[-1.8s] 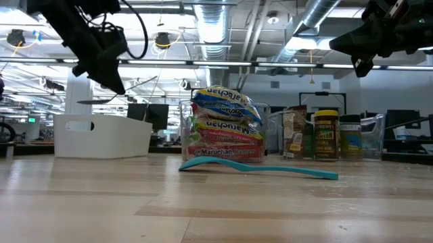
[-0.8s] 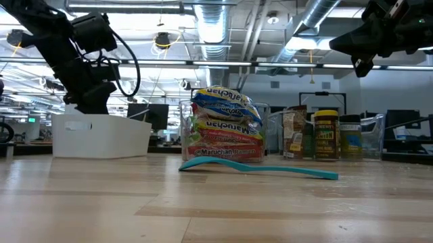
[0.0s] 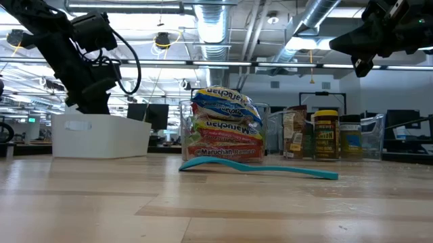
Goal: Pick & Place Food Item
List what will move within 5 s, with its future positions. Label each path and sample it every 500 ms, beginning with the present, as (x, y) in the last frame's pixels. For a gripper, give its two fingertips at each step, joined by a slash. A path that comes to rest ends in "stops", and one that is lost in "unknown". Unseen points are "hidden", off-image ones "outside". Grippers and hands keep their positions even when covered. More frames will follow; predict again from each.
robot's left gripper: (112, 127)/(113, 127) (139, 88)/(140, 86) outside outside outside outside (240, 2)/outside outside outside (278, 87)/(278, 85) (239, 127)/(239, 126)

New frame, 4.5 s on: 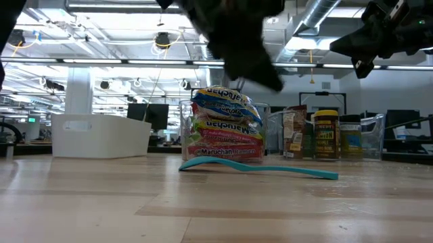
robot's left gripper: (278, 87)/(278, 85) (239, 127)/(239, 126) (243, 126)/(242, 123) (244, 138)/(241, 136) (236, 156)/(233, 157) (238, 158)/(235, 159) (242, 169)/(239, 171) (243, 169)/(241, 171) (243, 170)/(243, 170) (243, 169)/(243, 170) (247, 168)/(246, 169)

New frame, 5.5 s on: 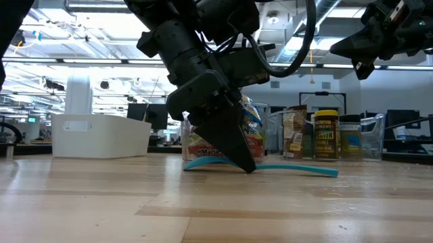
teal plastic utensil: (260, 166) (260, 166) (260, 165) (251, 76) hidden hidden hidden (112, 90) (104, 120) hidden hidden
robot's left gripper: (250, 167)/(249, 167) (250, 167)/(250, 167) (250, 166)/(250, 167) (263, 100)/(262, 99) outside outside (135, 29)/(137, 29) (121, 93)/(122, 93) (112, 123)/(113, 123) (108, 132)/(110, 132) (107, 136)/(110, 136)

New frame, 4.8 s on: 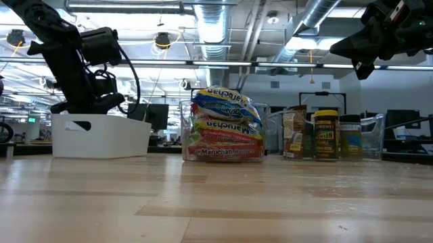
robot's left gripper: (104, 137)/(107, 137) (119, 130)/(122, 129) (156, 65)/(158, 62) (148, 29)/(148, 29) (147, 45)/(147, 45) (142, 31)/(142, 31) (126, 26)/(126, 26) (119, 23)/(119, 23) (121, 40)/(121, 40) (123, 61)/(123, 61) (123, 61)/(123, 61)

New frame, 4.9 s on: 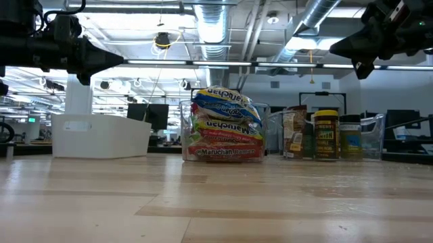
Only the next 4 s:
robot's right gripper: (327, 47)/(327, 47) (343, 3)/(343, 3) outside (346, 7)/(346, 7) (339, 58)/(339, 58) stops

